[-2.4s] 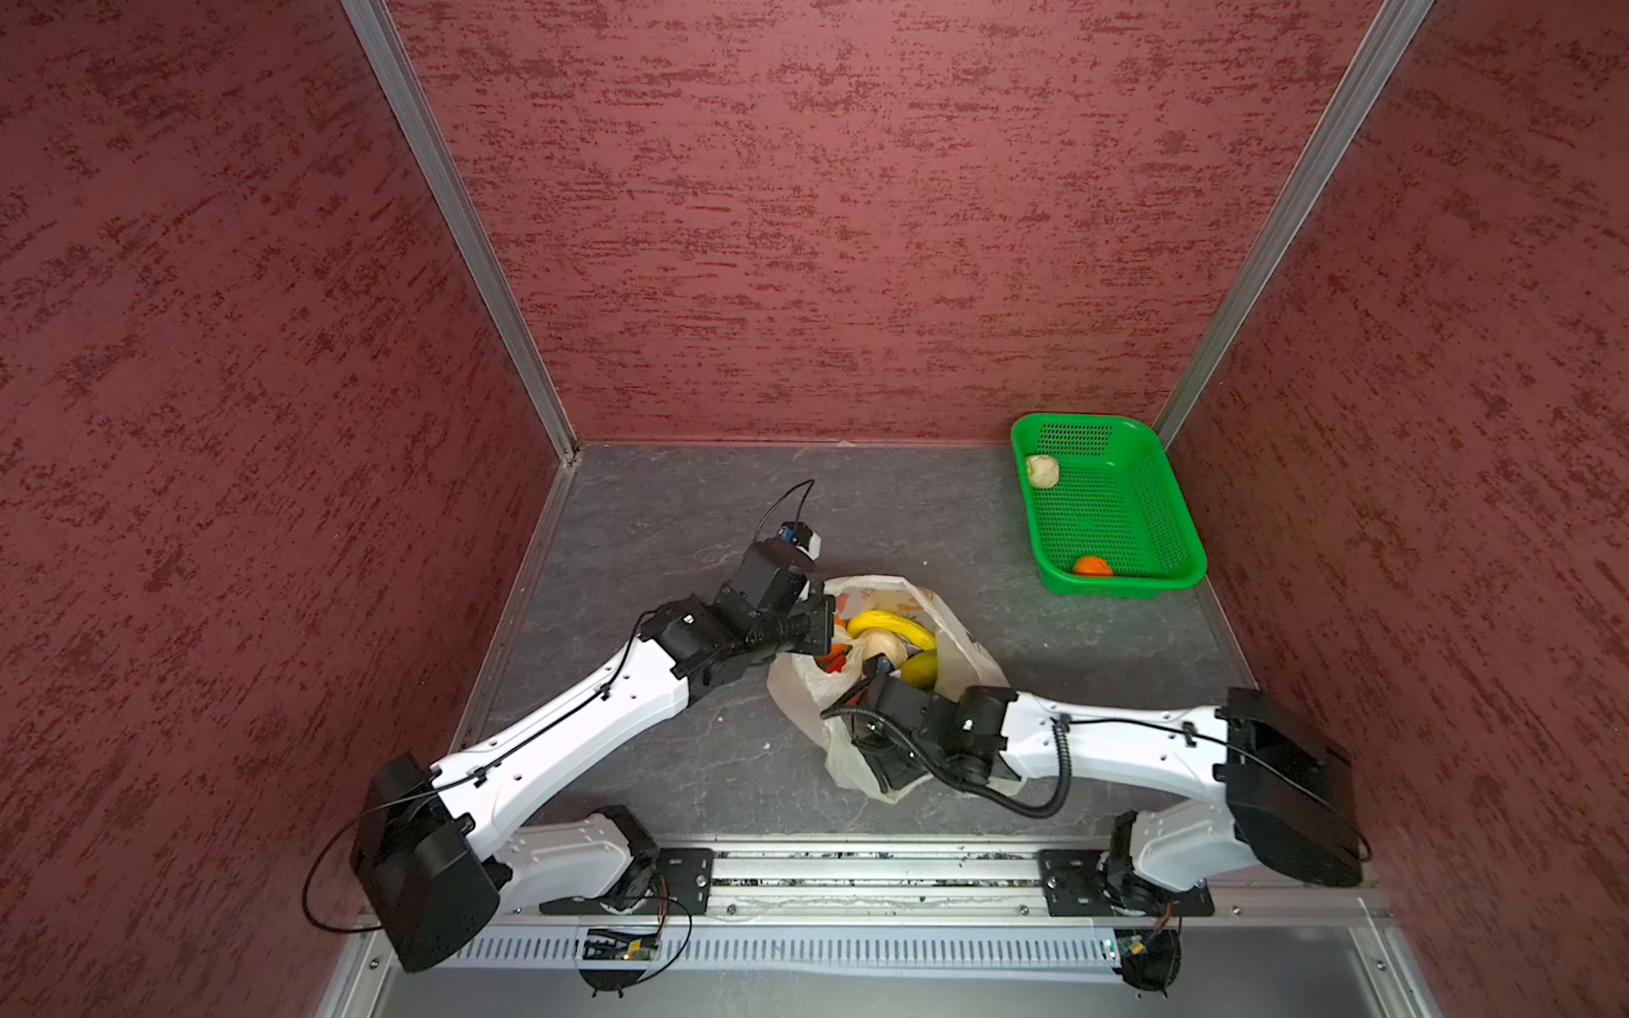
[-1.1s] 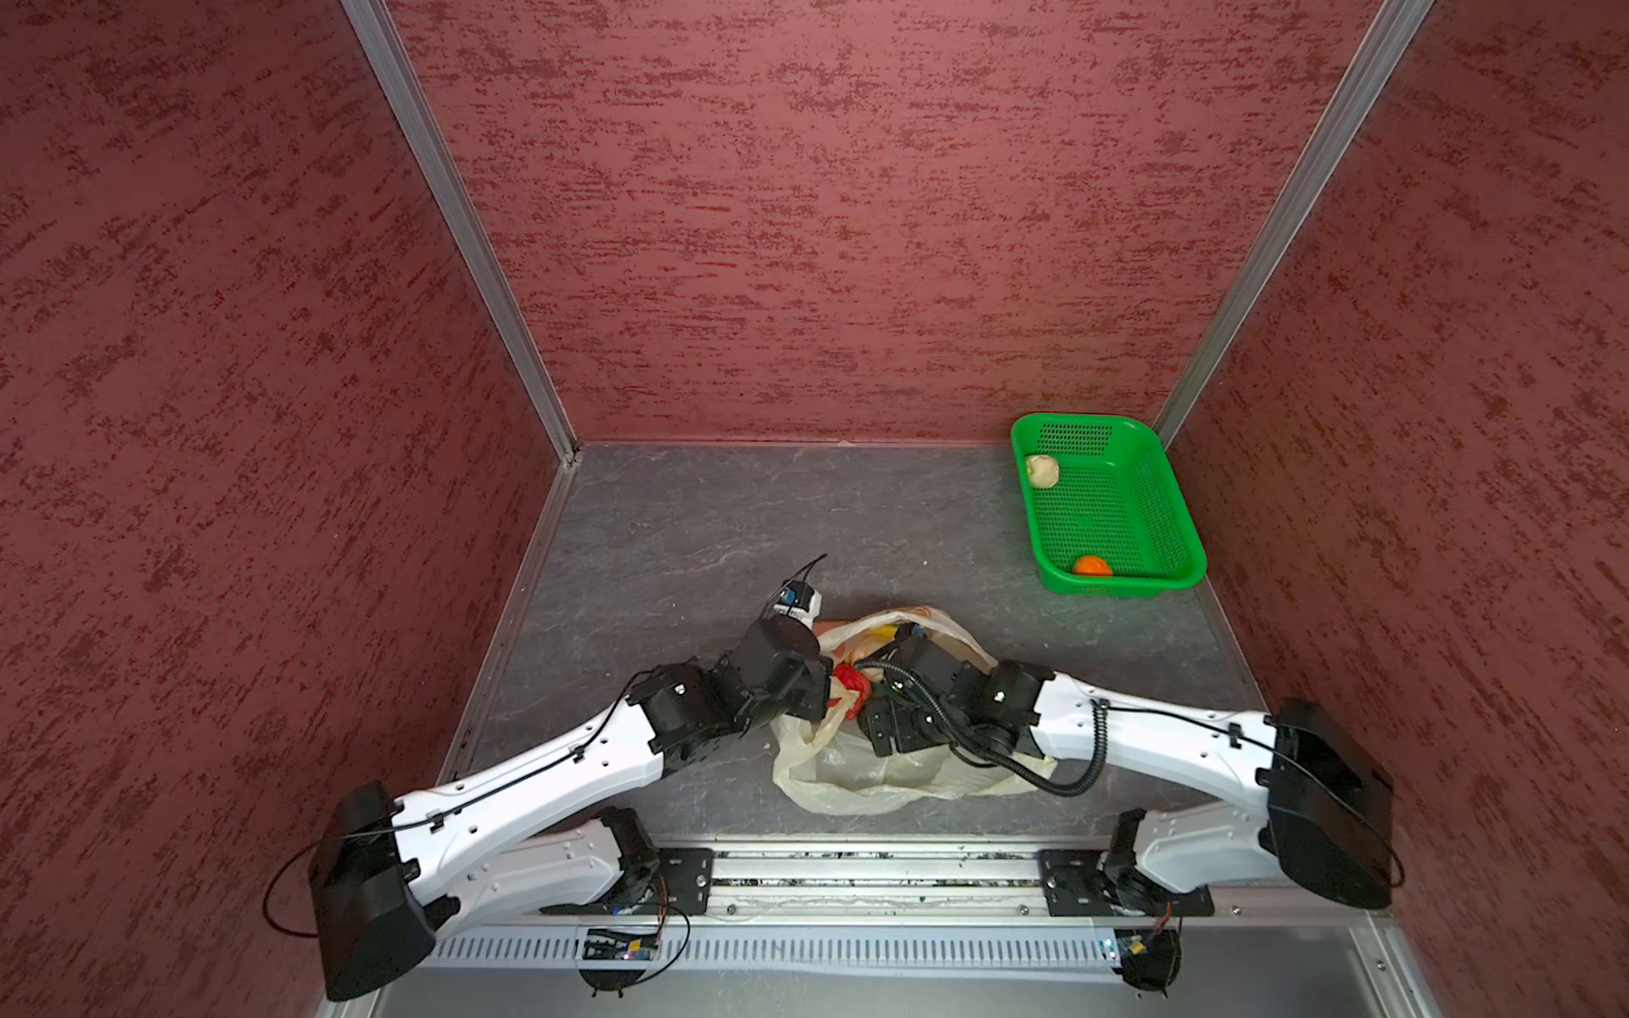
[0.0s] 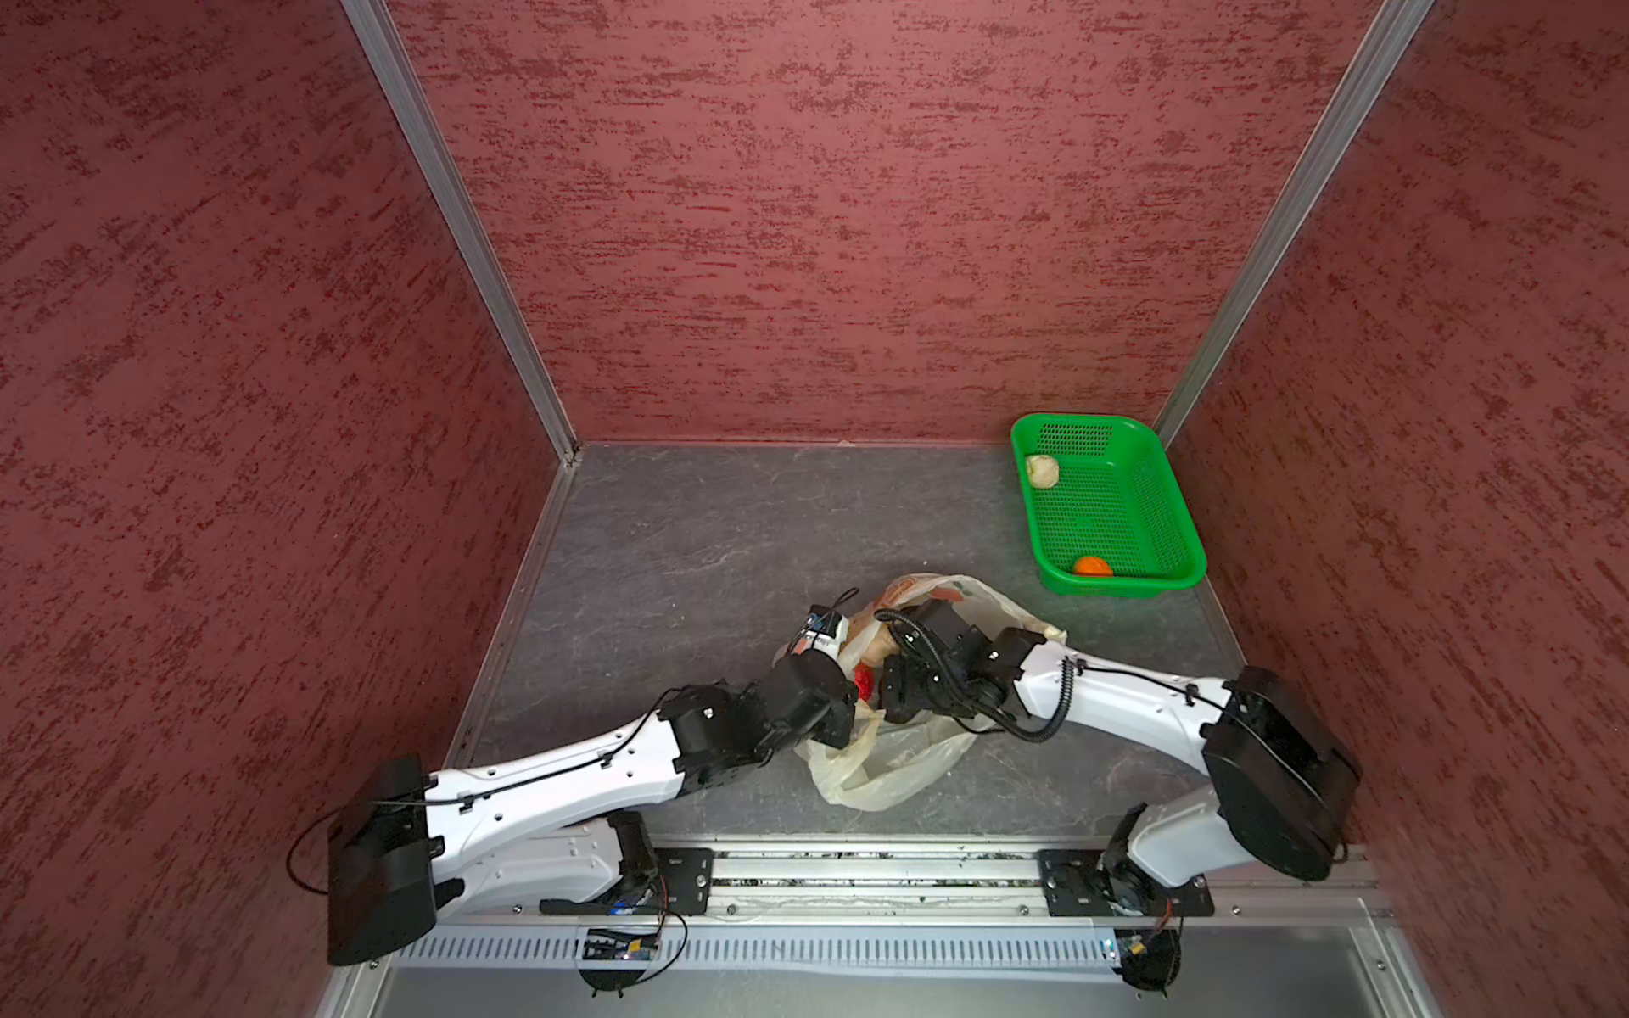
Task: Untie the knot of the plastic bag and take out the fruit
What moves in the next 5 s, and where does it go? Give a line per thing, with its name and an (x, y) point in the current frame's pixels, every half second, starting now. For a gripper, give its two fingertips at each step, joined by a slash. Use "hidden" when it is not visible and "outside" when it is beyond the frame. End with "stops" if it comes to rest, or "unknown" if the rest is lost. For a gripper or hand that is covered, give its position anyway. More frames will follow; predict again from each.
dark avocado: hidden hidden hidden hidden (889, 685) (923, 629) (986, 550) (1051, 491) (1068, 521) (1108, 527) hidden
robot's right gripper: (881, 690)/(940, 697) (876, 697)/(935, 714) (880, 703)/(920, 715) (870, 697)/(909, 703) (873, 693)/(912, 695) (870, 661)/(909, 663) (930, 527)/(967, 540) (1037, 482)/(1069, 505) (1059, 512)/(1091, 538) (1056, 491)/(1101, 524) (993, 470)/(1045, 491)

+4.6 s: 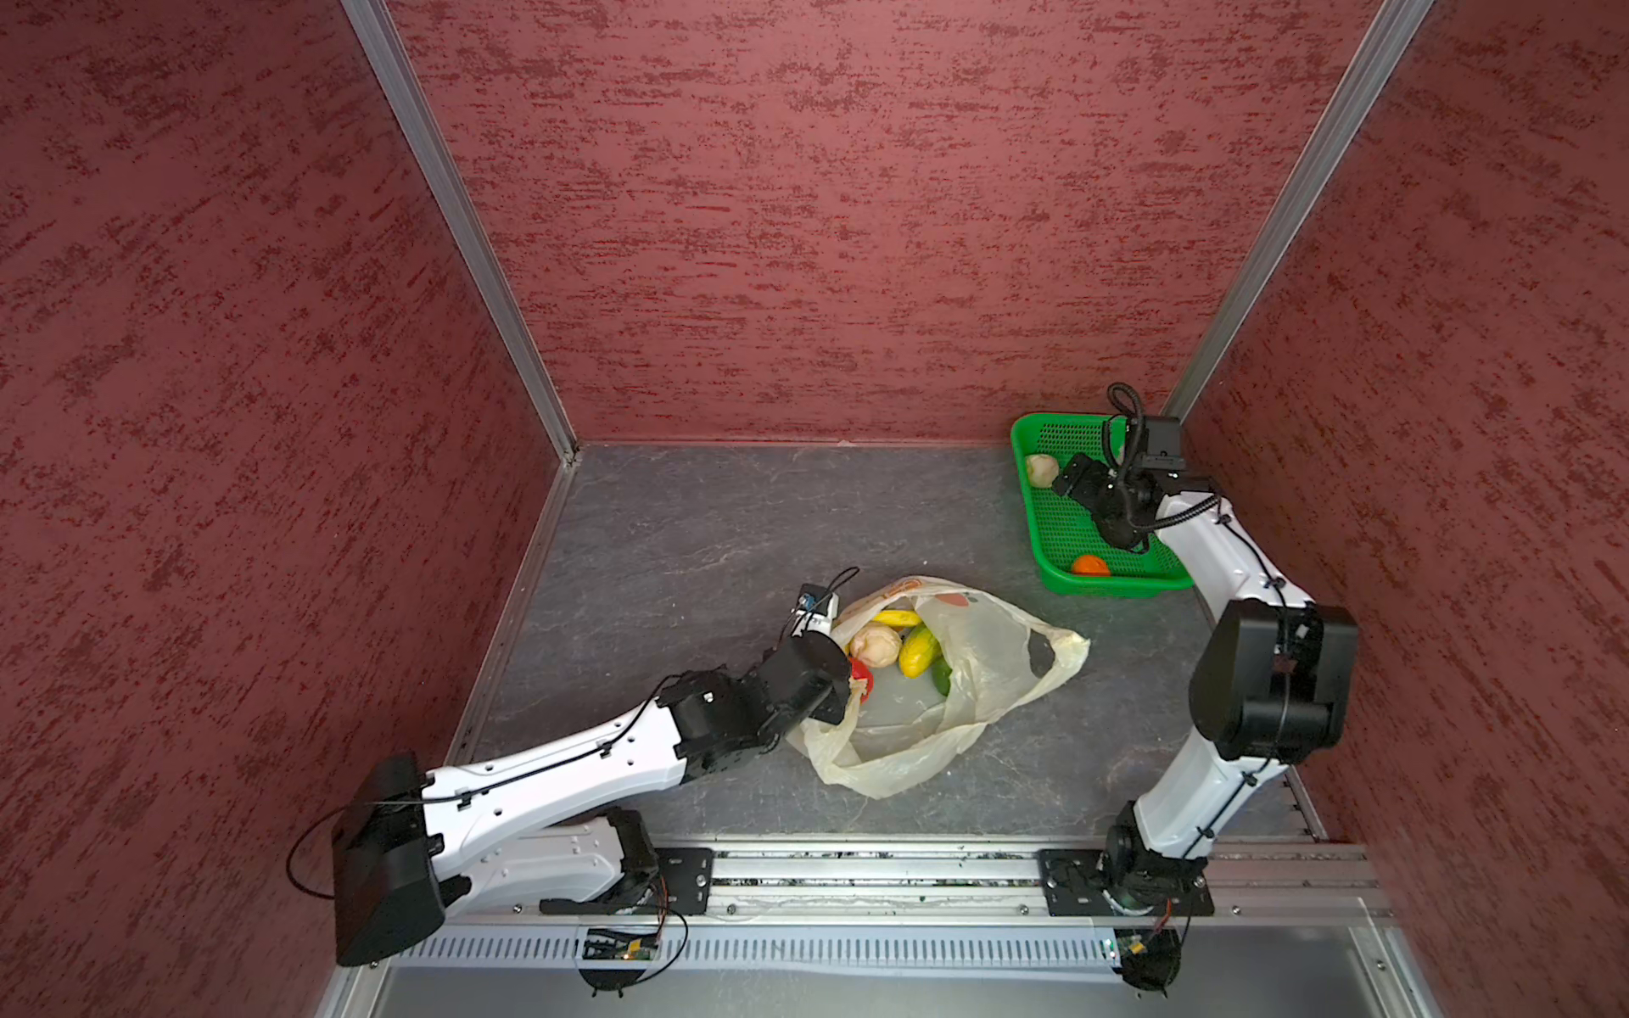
large beige round fruit: (876, 646) (876, 646) (876, 646) (879, 647) (879, 649) hidden hidden hidden hidden (893, 634) (910, 630)
robot's left gripper: (835, 660)/(836, 660) (836, 658)/(837, 658) (834, 656)/(835, 656) (847, 671)/(849, 671) (855, 686)/(856, 686) (851, 680)/(852, 680) (843, 667)/(845, 667) (849, 667)/(850, 667) (850, 666)/(851, 667) (841, 655)/(843, 655) (843, 651)/(844, 651)
robot's right gripper: (1055, 480)/(1103, 513) (967, 489)/(1019, 504) (897, 656)/(949, 647) (905, 732)/(957, 719) (889, 714)/(944, 705) (862, 679)/(915, 676) (858, 639)/(903, 656) (862, 642)/(907, 660) (866, 638)/(900, 649) (874, 643)/(910, 647) (883, 652)/(919, 652)

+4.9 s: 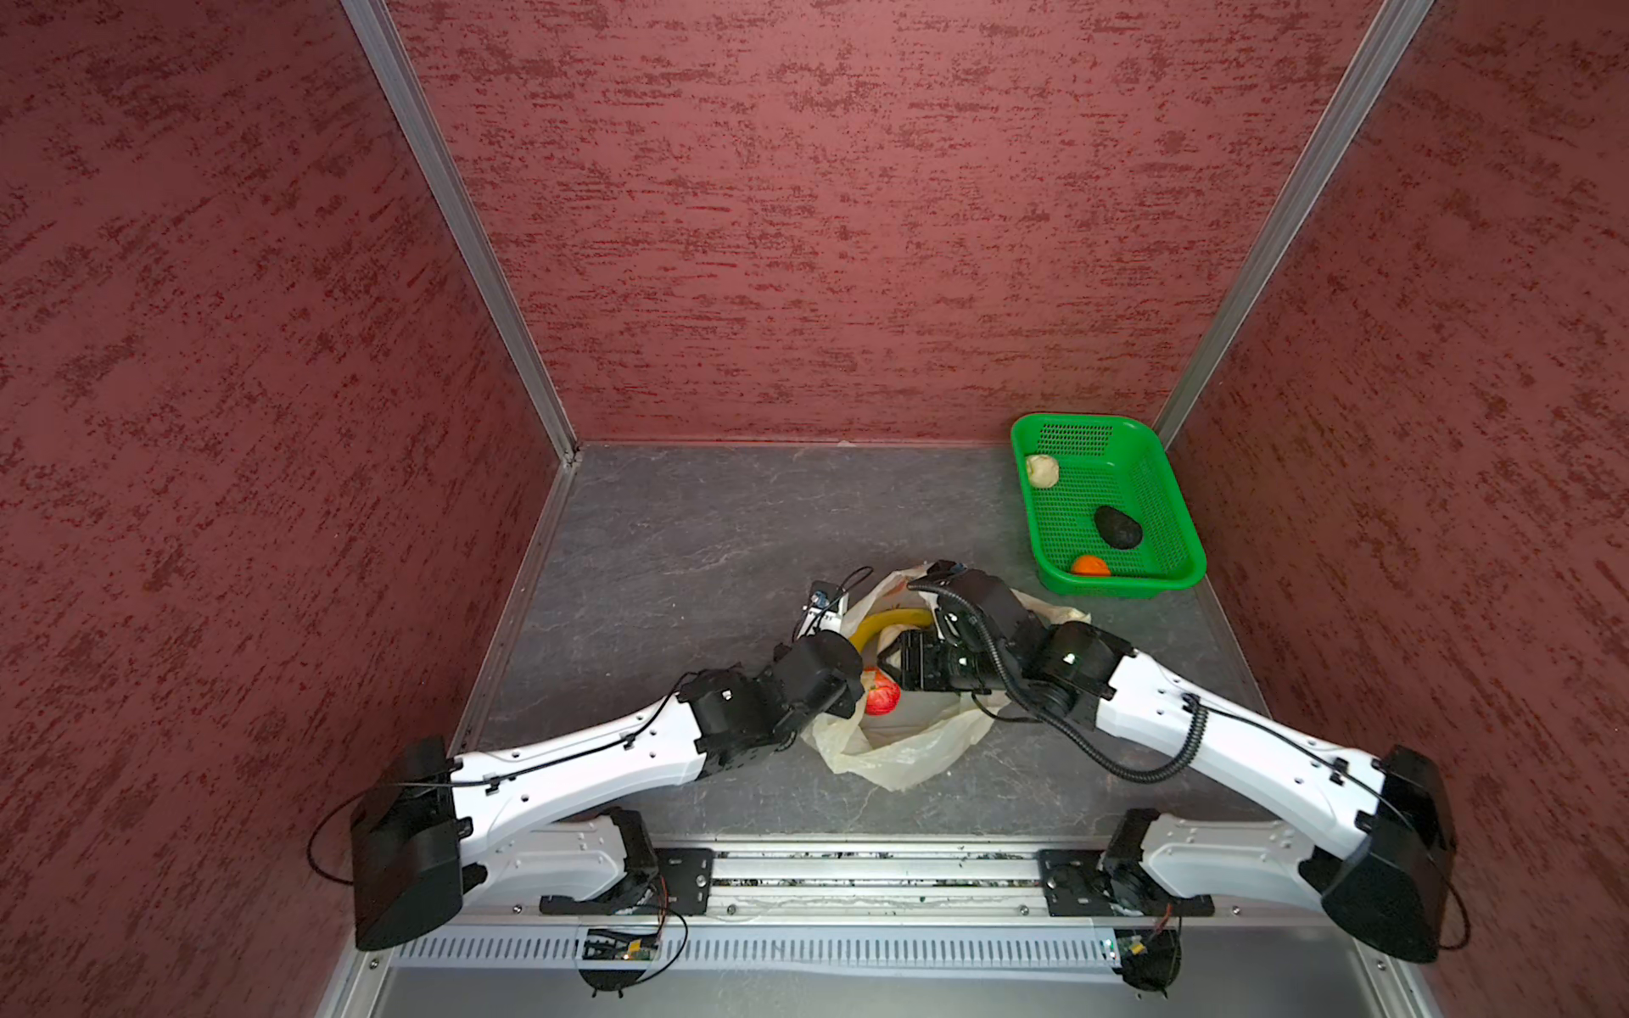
large beige round fruit: (896, 646) (966, 565) (1037, 484) (1064, 510) (1064, 517) (1067, 522) hidden (1082, 524) stops
robot's right gripper: (880, 660)/(916, 660) (917, 564)/(952, 570) (1031, 474)/(1061, 493) (1054, 506)/(1080, 528) (1054, 499)/(1088, 527) (1061, 492)/(1101, 521) (1023, 474)/(1072, 490) (914, 608)/(964, 599) (896, 706)/(946, 683) (882, 717)/(930, 695) (861, 701)/(917, 689)

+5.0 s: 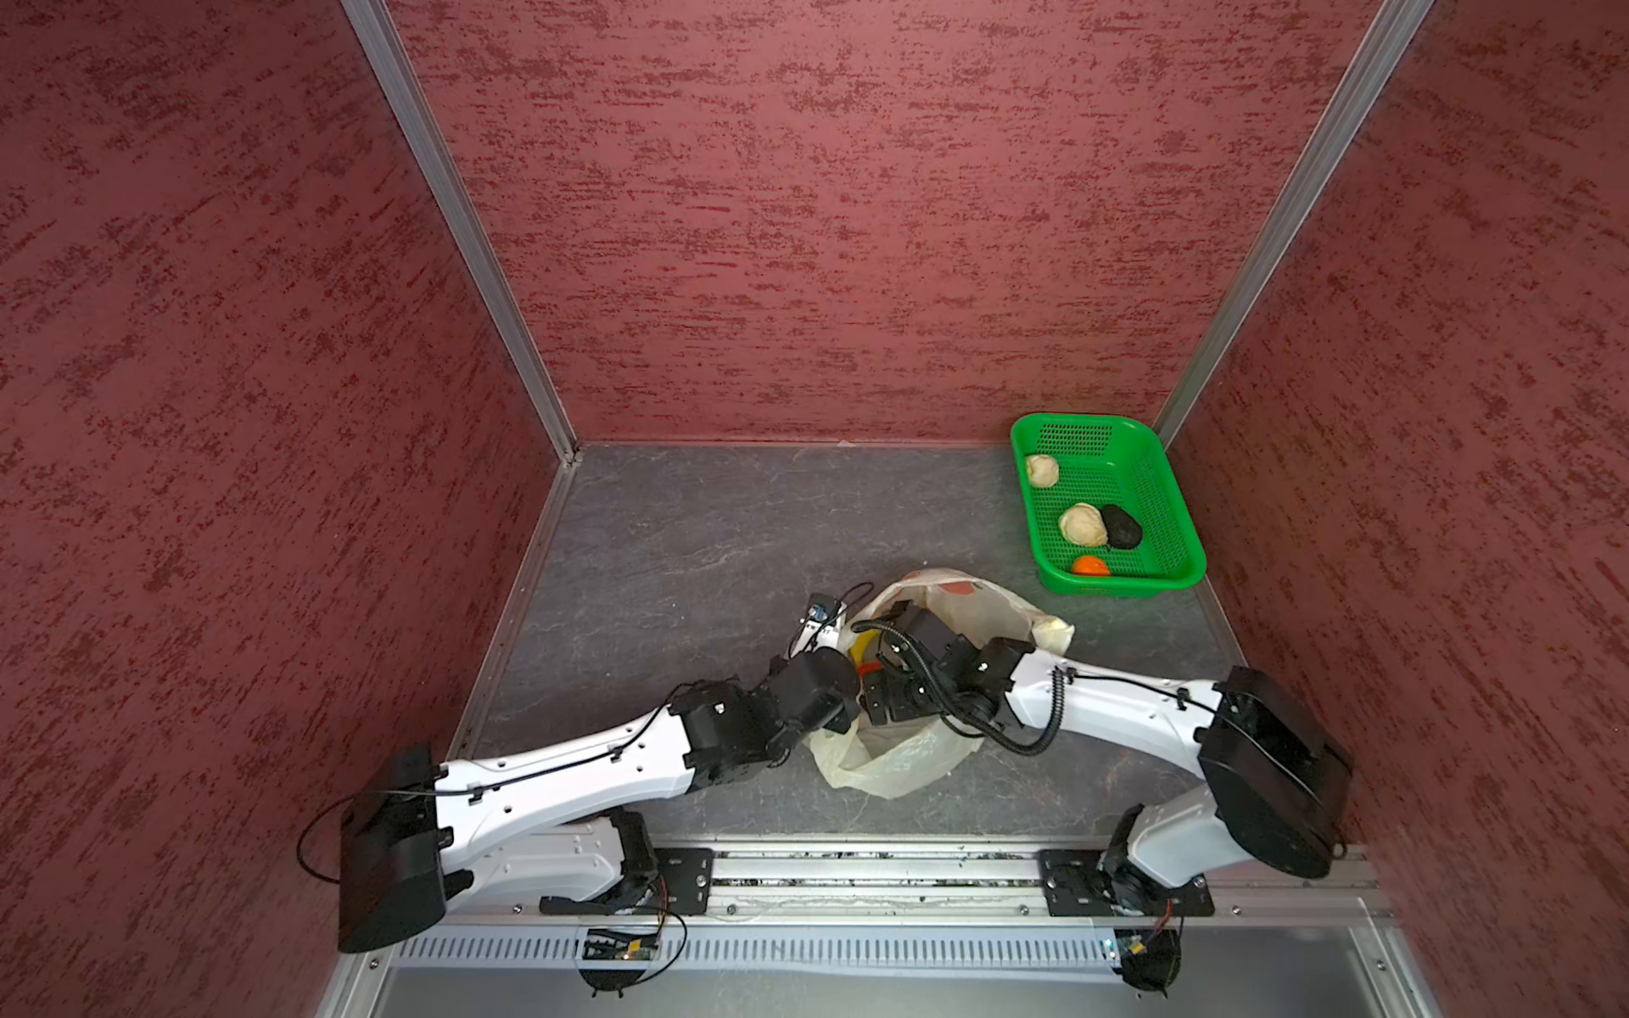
round red apple: (873, 680) hidden hidden (888, 667) (914, 608) (978, 540) (1063, 505) (1061, 536) (1059, 544) (1059, 545) hidden
robot's right gripper: (861, 701)/(917, 689) (852, 689)/(892, 684) (855, 680)/(891, 676) (867, 664)/(902, 658) (874, 628)/(911, 621) (974, 513)/(1012, 519) (1058, 487)/(1090, 505) (1056, 512)/(1092, 535) (1055, 500)/(1102, 529) (1032, 479)/(1086, 502) (937, 544)/(993, 539)

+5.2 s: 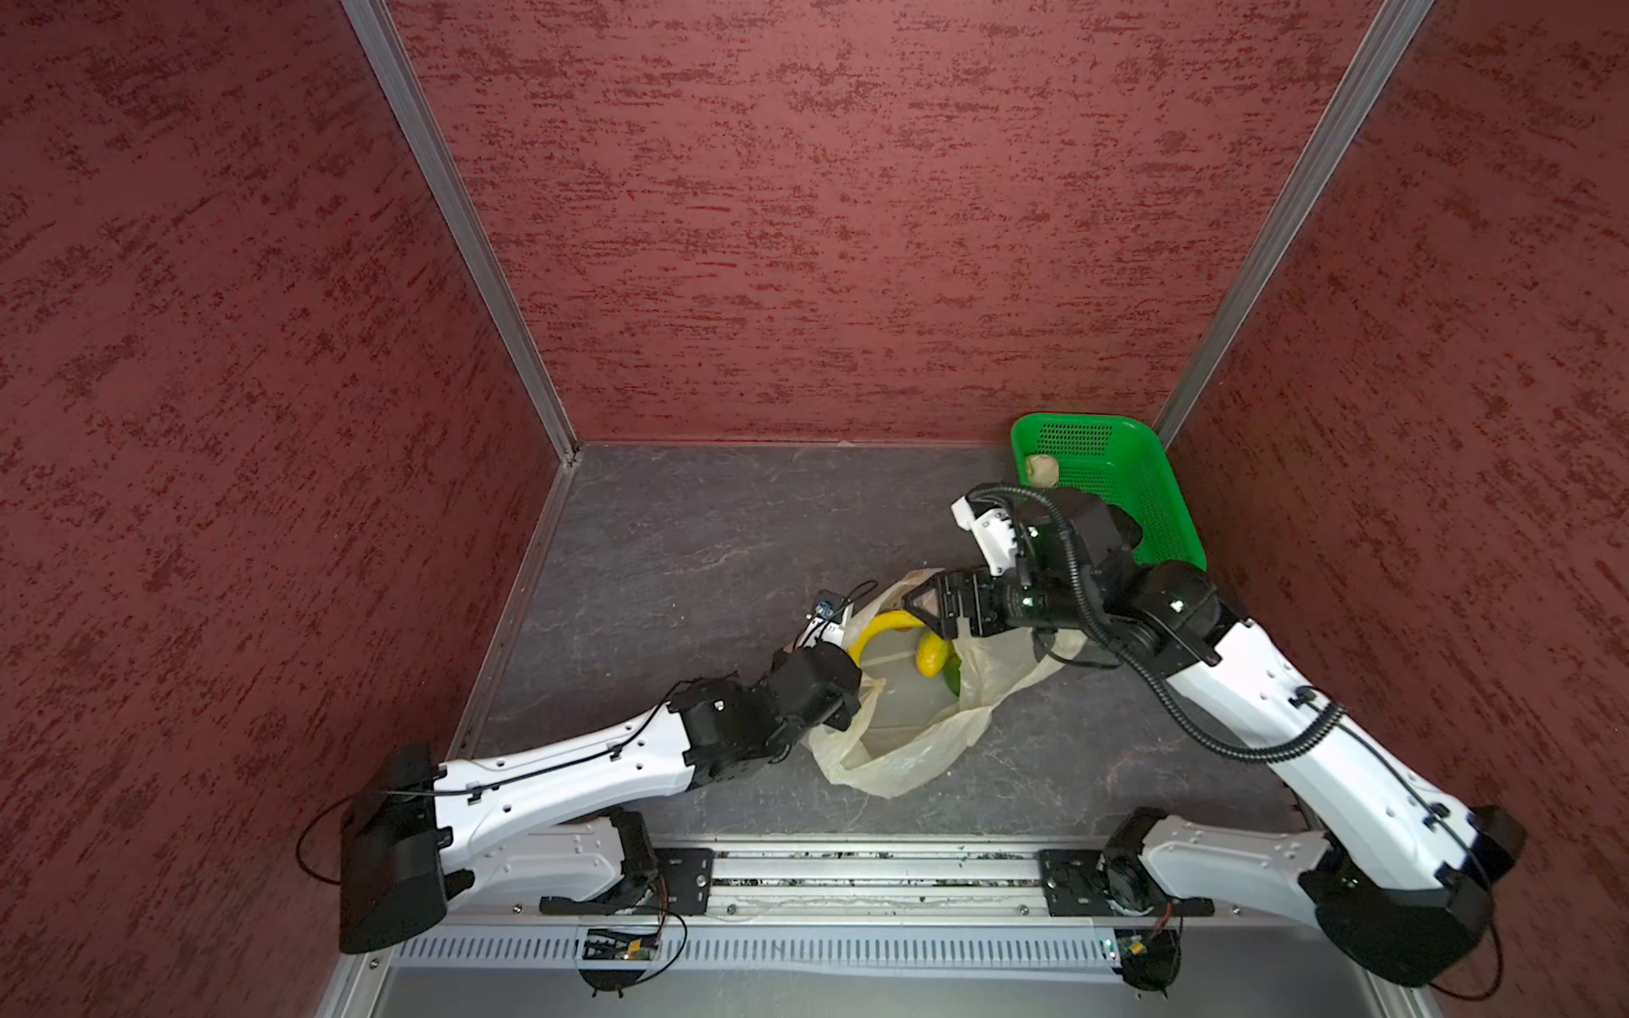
translucent plastic bag: (929, 677) (924, 680) (926, 685) (912, 692) (898, 696) (883, 690) (875, 681) stops
yellow banana: (886, 626) (886, 629) (881, 634) (879, 638) (879, 641) (880, 637) (876, 629) hidden (873, 667) hidden hidden
robot's left gripper: (843, 658)/(844, 659) (834, 662)/(836, 663) (819, 666)/(820, 666) (801, 676)/(802, 677) (792, 690)/(793, 691) (797, 686)/(798, 687) (795, 688)/(796, 688) (808, 684)/(808, 685) (809, 681)/(810, 681) (804, 690)/(804, 691) (800, 698)/(801, 699)
robot's right gripper: (906, 602)/(960, 588) (882, 673)/(936, 650) (868, 733)/(918, 704) (856, 738)/(910, 714) (811, 701)/(867, 691) (790, 663)/(846, 665) (807, 651)/(860, 657) (821, 654)/(872, 662) (799, 646)/(836, 655) (786, 645)/(825, 655) (803, 647)/(832, 653)

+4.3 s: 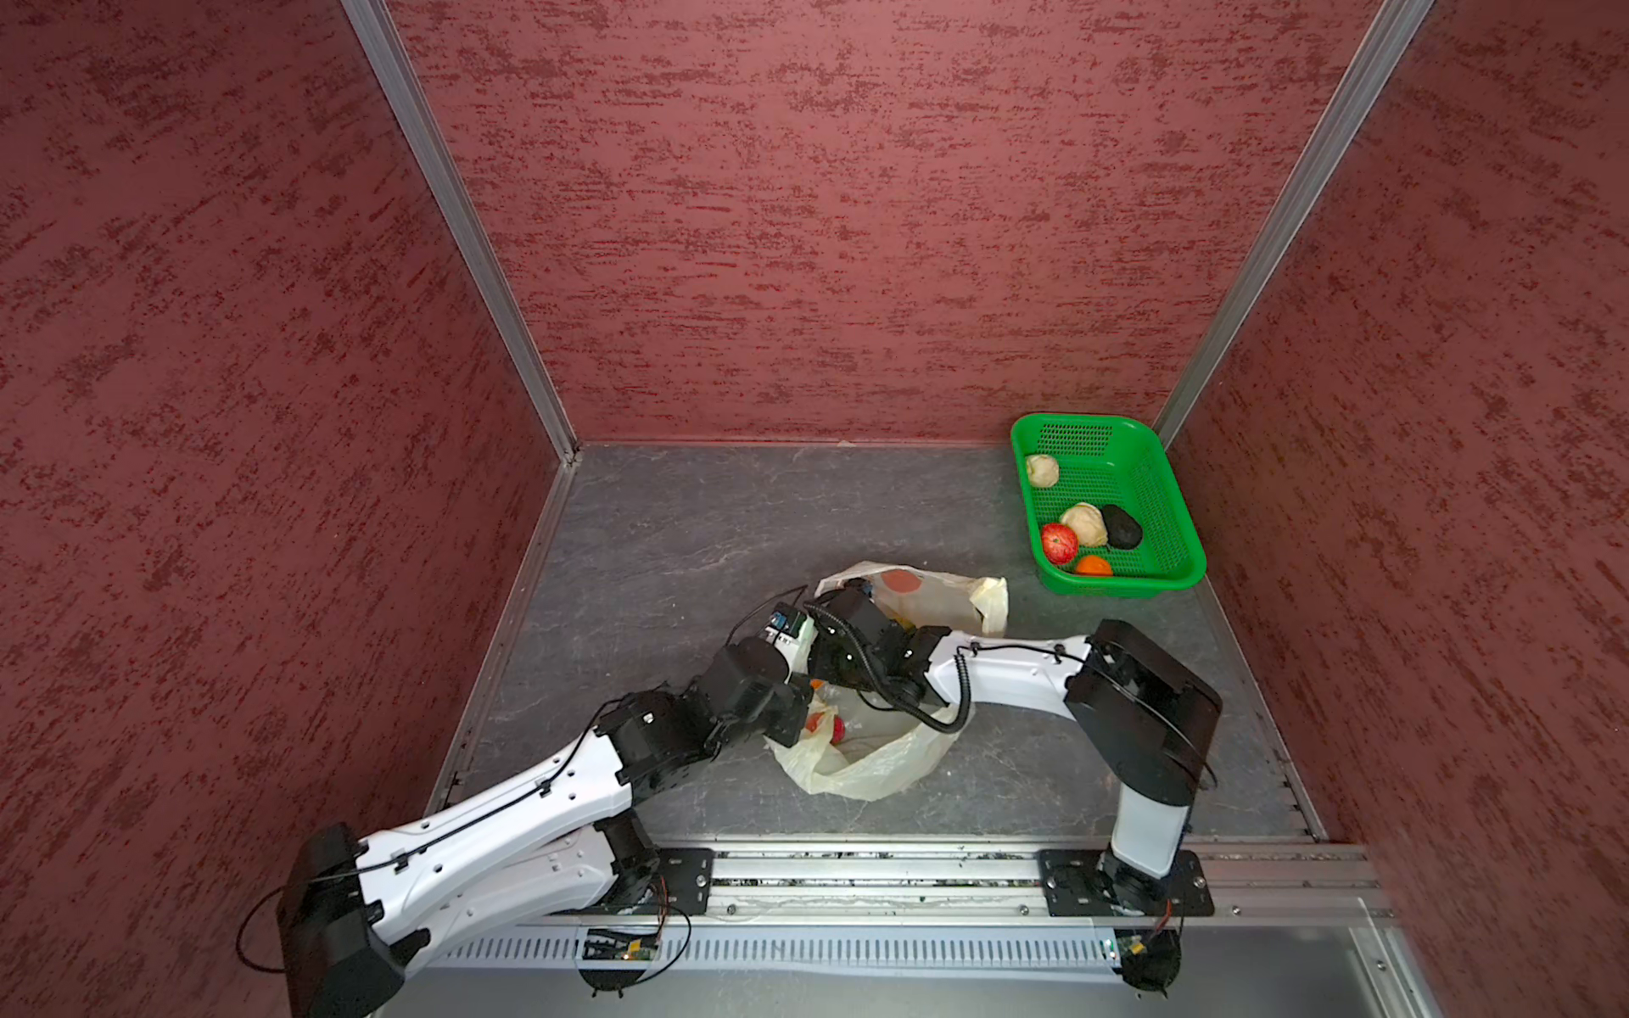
translucent plastic bag: (881, 677) (881, 674) (881, 671) (888, 673) (905, 674) (915, 667) (913, 667) (906, 669) (906, 663) stops
large orange: (825, 669) (830, 669) (836, 669) (855, 670) (880, 666) (883, 658) (886, 644) (894, 606) (941, 532) (1052, 486) (1066, 501)
red strawberry: (827, 725) (832, 722) (837, 719) (846, 720) (858, 717) stops
robot's right gripper: (796, 652)/(834, 661) (793, 647)/(828, 655) (808, 644)/(837, 651) (834, 659)/(863, 663) (876, 645)/(903, 655) (867, 635)/(900, 648) (868, 625)/(894, 636) (873, 615)/(898, 627) (923, 500)/(947, 515) (1059, 449)/(1080, 470) (1067, 483)/(1087, 503)

